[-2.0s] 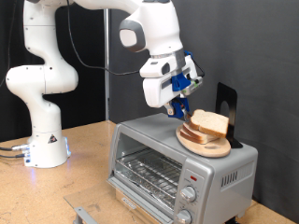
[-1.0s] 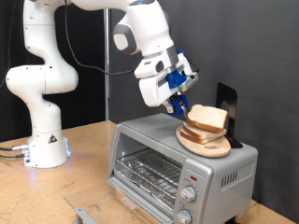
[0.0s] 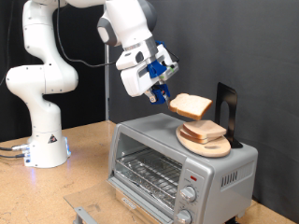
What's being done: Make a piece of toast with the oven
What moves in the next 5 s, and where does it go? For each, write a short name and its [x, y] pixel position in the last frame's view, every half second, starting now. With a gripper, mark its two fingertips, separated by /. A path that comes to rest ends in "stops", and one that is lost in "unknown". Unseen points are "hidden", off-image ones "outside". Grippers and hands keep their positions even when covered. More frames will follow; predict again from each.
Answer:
slice of white bread: [190, 106] [177, 95] [165, 92] [146, 92] [127, 103] [117, 116] [113, 133] [112, 153] [111, 173] [120, 178] [130, 175]
spatula with blue grip block: [162, 95] [146, 90] [133, 89] [112, 92] [90, 102] [79, 114] [75, 131] [73, 150] [72, 169] [83, 174] [94, 170]
gripper: [156, 100]/[163, 93] [142, 95]/[145, 87] [129, 94]/[129, 87] [109, 97]/[106, 91] [85, 108]/[85, 101] [78, 115]/[77, 108] [63, 151]/[63, 143] [52, 181]/[52, 171] [56, 185]/[56, 175] [80, 181]/[79, 172] [93, 177]/[91, 168]

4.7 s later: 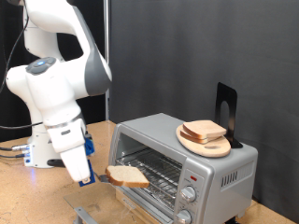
slice of white bread: [127, 176] [132, 174] [134, 172] [139, 170] [158, 165] [156, 169] stops
spatula with blue grip block: [90, 172] [97, 169] [100, 167] [104, 163] [114, 155] [103, 159] [94, 156] [84, 152] [77, 144] [82, 126] [98, 111]
gripper: [86, 180]/[84, 171] [95, 175]/[92, 167] [95, 172]/[92, 164] [98, 170]/[95, 161] [106, 162]/[103, 155] [99, 166]/[96, 158] [87, 172]/[85, 163] [82, 170]/[80, 162] [72, 151]/[70, 143] [78, 125]/[76, 118] [95, 115]/[94, 107]

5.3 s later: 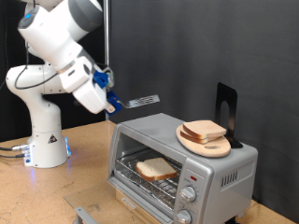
spatula with blue grip block: [116, 103] [142, 102] [158, 103] [163, 113] [164, 117] stops
gripper: [113, 110]/[112, 102] [138, 107]/[137, 102] [155, 109]/[153, 104] [159, 118]/[158, 113] [160, 121]/[157, 112] [157, 114]/[154, 105] [152, 113]/[149, 106] [144, 102]/[142, 90] [138, 88]/[134, 75] [127, 90]/[124, 72] [113, 96]/[115, 72]

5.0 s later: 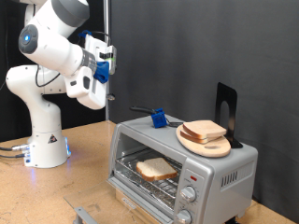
glass oven door with grey handle: [112, 213] [112, 213] [112, 213] [112, 213] [112, 213] [112, 213] [112, 213] [112, 213] [113, 210] [116, 203] [122, 190]
gripper: [113, 96]/[115, 72] [110, 98]/[117, 71] [80, 116]/[92, 89] [76, 116]/[87, 89] [56, 144]/[71, 116] [47, 177]/[65, 150] [51, 203]/[69, 177] [64, 215]/[81, 189] [79, 207]/[92, 181] [84, 186]/[94, 159] [93, 167]/[102, 141]

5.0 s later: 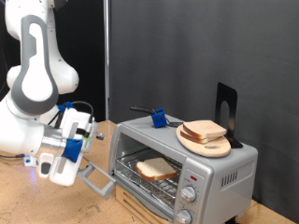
glass oven door with grey handle: [122, 190] [132, 179] [138, 175] [145, 172] stops
gripper: [93, 167]/[102, 141] [105, 153]/[112, 126] [113, 139]/[120, 113] [101, 138]/[110, 112] [97, 135]/[102, 107] [91, 160]/[99, 130] [92, 182]/[101, 151] [95, 187]/[106, 156] [109, 209]/[120, 176] [119, 222]/[130, 188] outside/[129, 197]

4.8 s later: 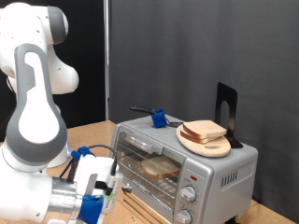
gripper: outside/[130, 193] outside/[129, 206] outside/[129, 215] outside/[136, 209] outside/[152, 217] outside/[163, 216] outside/[176, 215] outside/[182, 207] outside/[182, 204] outside/[182, 209] [180, 219]/[180, 215]

